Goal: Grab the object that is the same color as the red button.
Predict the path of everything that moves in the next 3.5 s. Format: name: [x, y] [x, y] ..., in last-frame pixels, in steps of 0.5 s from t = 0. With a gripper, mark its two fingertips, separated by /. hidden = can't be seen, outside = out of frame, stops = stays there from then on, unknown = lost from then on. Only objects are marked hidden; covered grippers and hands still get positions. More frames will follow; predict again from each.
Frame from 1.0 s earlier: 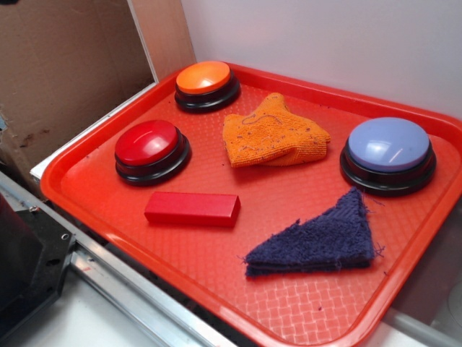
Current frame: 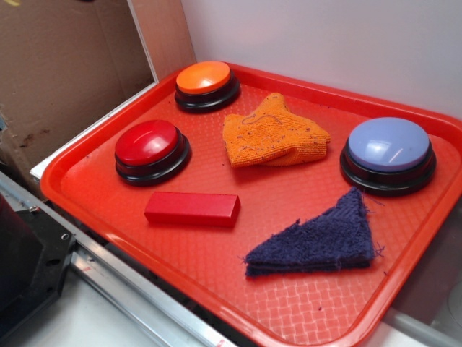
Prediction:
red rectangular block: [193, 209] [193, 209] [193, 209] [193, 209] [193, 209] [193, 209] [196, 205] [180, 148]
robot's right gripper: outside [182, 49]/[195, 81] [177, 133]/[164, 173] [169, 179]/[156, 217] [176, 194]/[163, 232] [184, 197]/[176, 234] [183, 199]/[180, 226] [159, 154]/[167, 181]

